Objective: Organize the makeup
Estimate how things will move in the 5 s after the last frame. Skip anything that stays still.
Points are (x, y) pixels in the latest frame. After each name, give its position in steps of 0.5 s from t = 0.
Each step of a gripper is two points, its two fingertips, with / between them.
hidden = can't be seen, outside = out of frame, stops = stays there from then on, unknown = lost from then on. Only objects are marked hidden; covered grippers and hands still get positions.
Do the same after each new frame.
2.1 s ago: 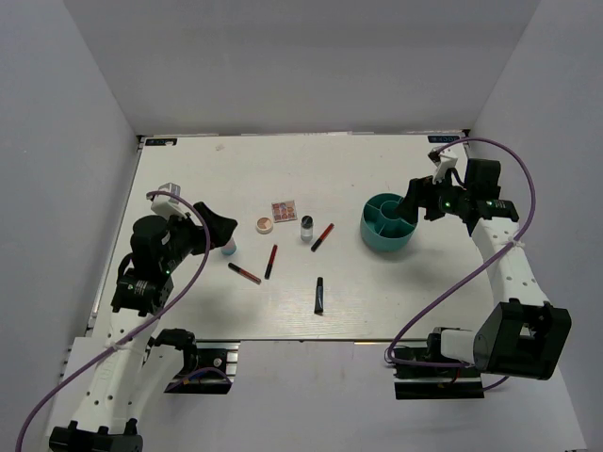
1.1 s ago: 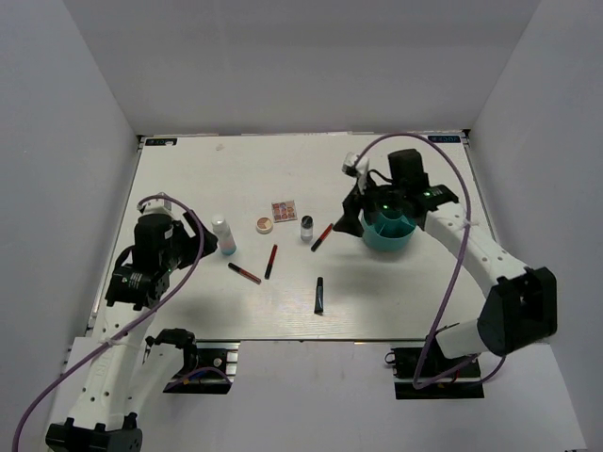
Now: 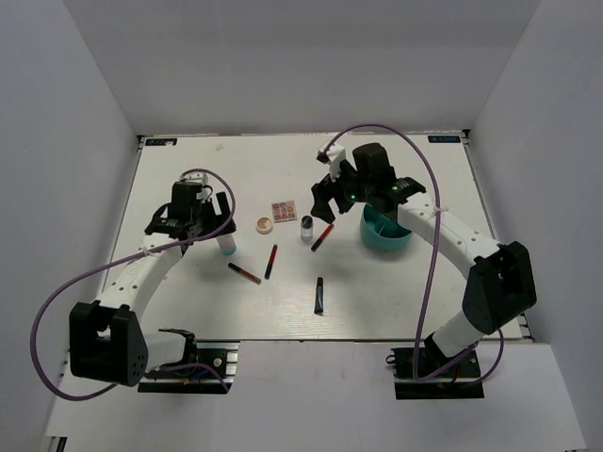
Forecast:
white bottle with blue base: (224, 235) (225, 235) (252, 196) (314, 176) (382, 191) (387, 196) (386, 198) (386, 201) (385, 207) stops
robot's left gripper: (205, 231)/(233, 225) (216, 233)/(230, 230) (226, 204)/(242, 201) (315, 159)/(327, 160) (373, 181)/(385, 184) (378, 186)/(391, 191) (380, 187)/(393, 193) (374, 196)/(387, 202) (373, 196)/(390, 204) (371, 177)/(394, 186) (290, 188)/(316, 192)
robot's right gripper: (312, 212)/(329, 193) (320, 209)/(338, 191) (361, 193)/(361, 193) (422, 191)/(422, 191) (441, 202)/(441, 202) (440, 212)/(440, 212) (438, 213)/(438, 213) (437, 212)/(437, 212) (436, 213)/(436, 213) (401, 221)/(420, 212) (373, 237)/(382, 213)

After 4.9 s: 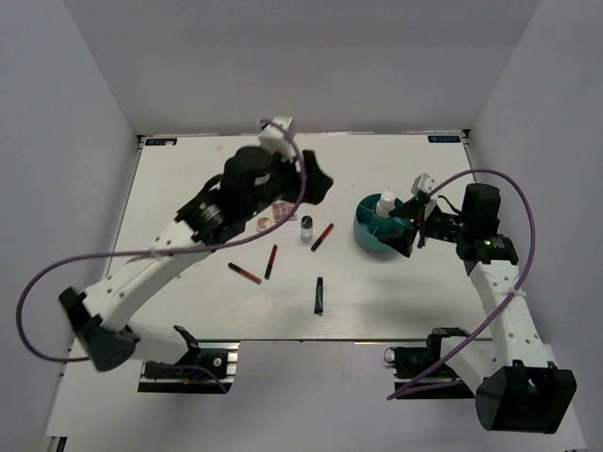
small clear bottle with black cap: (306, 229) (306, 229) (306, 229) (306, 229) (306, 229) (345, 184) (411, 171) (409, 198) (402, 204) (397, 207) (394, 207)
robot's left gripper: (302, 174)/(330, 179) (236, 251)/(257, 243) (229, 271)/(250, 259) (233, 274)/(254, 262) (235, 275)/(257, 263) (241, 282)/(264, 269) (248, 279)/(271, 269) (248, 279)/(272, 268) (248, 280)/(272, 269) (246, 286)/(272, 275) (240, 281)/(261, 269)
robot's right gripper: (377, 237)/(388, 213) (325, 226)/(332, 206) (304, 234)/(316, 216) (299, 233)/(310, 219) (302, 230)/(308, 221) (345, 170)/(354, 160) (414, 174)/(427, 170) (404, 196)/(415, 194) (402, 200)/(412, 198) (396, 203)/(411, 200) (420, 195)/(420, 195)

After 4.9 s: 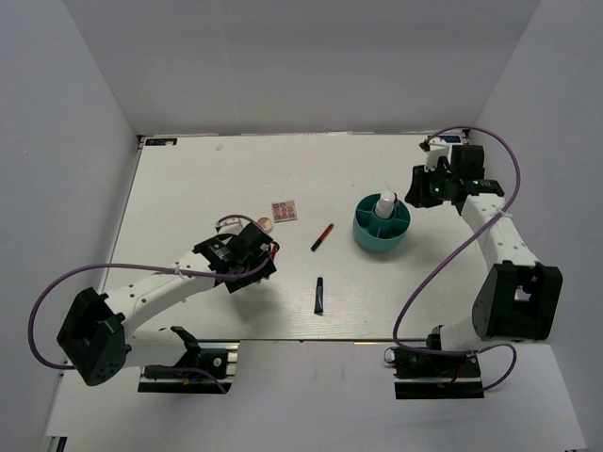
brownish-red lip gloss: (244, 273) (244, 273) (244, 273) (254, 248) (285, 210) (342, 179) (362, 182) (371, 187) (374, 194) (370, 206) (368, 209)
robot's left gripper: (244, 282)/(268, 271) (235, 279)/(250, 268) (233, 276)/(245, 267) (240, 269)/(243, 267) (283, 197)/(286, 196) (346, 173)/(348, 173) (368, 174)/(370, 176) (376, 181)/(378, 183) (376, 185)/(380, 188) (369, 184)/(374, 187) (341, 181)/(350, 186)
robot's right gripper: (407, 198)/(413, 197) (434, 205)/(437, 204) (434, 208)/(438, 208) (434, 206)/(442, 206) (433, 205)/(444, 204) (435, 204)/(437, 204) (435, 205)/(437, 205) (434, 206)/(437, 206) (432, 206)/(439, 205) (431, 206)/(439, 205) (422, 211)/(430, 210)

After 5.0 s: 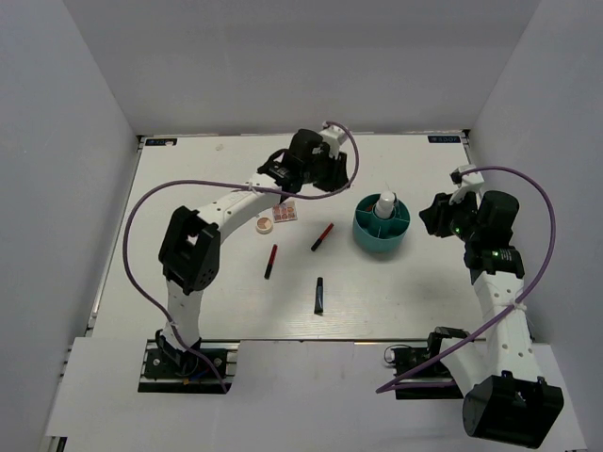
orange-red lip gloss: (322, 237) (322, 237) (322, 237) (321, 236) (327, 217) (354, 188) (370, 178) (375, 186) (373, 194) (372, 200) (372, 202)
robot's left gripper: (341, 182)/(350, 186) (320, 224)/(332, 230) (319, 231)/(331, 237) (320, 232)/(323, 233) (315, 224)/(318, 225) (357, 181)/(359, 182) (374, 176)/(376, 177) (377, 179)/(379, 181) (376, 189)/(378, 190) (373, 191)/(379, 194) (360, 170)/(362, 170)
robot's right gripper: (422, 211)/(430, 210) (424, 211)/(425, 211) (424, 211)/(425, 211) (425, 211)/(426, 211) (426, 211)/(427, 211) (426, 211)/(427, 211) (426, 211)/(427, 211) (427, 211)/(428, 211) (427, 211)/(428, 211) (427, 211)/(428, 211) (409, 216)/(431, 209)

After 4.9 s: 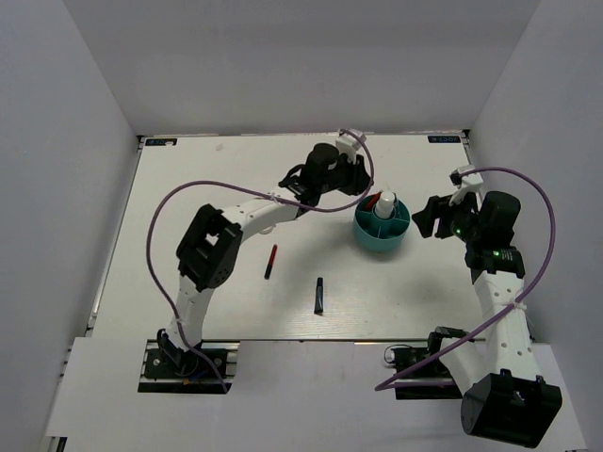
dark red lip gloss: (270, 262) (270, 262) (270, 262) (273, 262) (275, 260) (319, 206) (348, 186) (369, 180) (373, 188) (371, 197) (370, 202)
robot's left gripper: (367, 178)/(372, 180) (294, 213)/(303, 214) (263, 260)/(278, 262) (269, 258)/(281, 259) (274, 253)/(277, 253) (322, 200)/(324, 200) (359, 166)/(361, 167) (374, 168)/(376, 169) (377, 178)/(379, 180) (373, 187)/(378, 190) (370, 169)/(379, 175)
robot's right gripper: (413, 214)/(434, 209) (404, 225)/(405, 225) (398, 237)/(408, 229) (399, 236)/(409, 229) (400, 236)/(410, 229) (405, 233)/(405, 233) (406, 232)/(406, 232) (407, 231)/(407, 231) (407, 230)/(407, 230) (407, 230)/(407, 230) (399, 236)/(407, 229)

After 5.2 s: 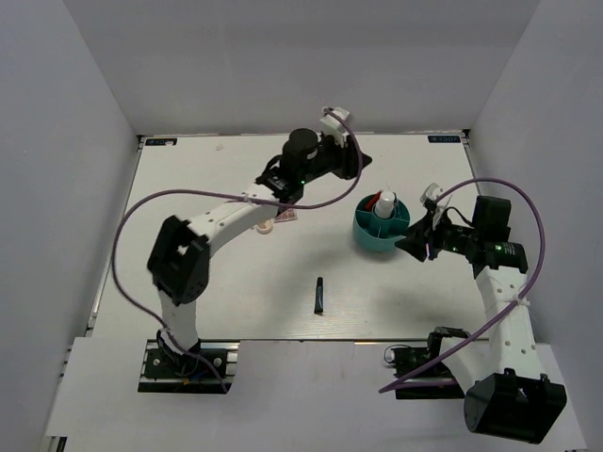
black cosmetic tube: (318, 296) (318, 296) (318, 296) (318, 296) (319, 295) (321, 291) (326, 279) (335, 250) (358, 239) (382, 236) (389, 232)
robot's left gripper: (361, 153)/(369, 158) (274, 234)/(290, 234) (249, 254)/(267, 249) (241, 259)/(258, 252) (238, 261)/(256, 253) (237, 262)/(254, 254) (238, 263)/(254, 255) (245, 260)/(262, 254) (248, 255)/(265, 248) stops
robot's right gripper: (395, 242)/(401, 232) (360, 267)/(361, 261) (328, 277)/(336, 267) (312, 283)/(327, 277) (311, 294)/(325, 289) (312, 285)/(317, 283) (318, 277)/(322, 274) (323, 248)/(327, 244) (345, 221)/(349, 217) (373, 226)/(377, 222) (380, 221)/(384, 218)

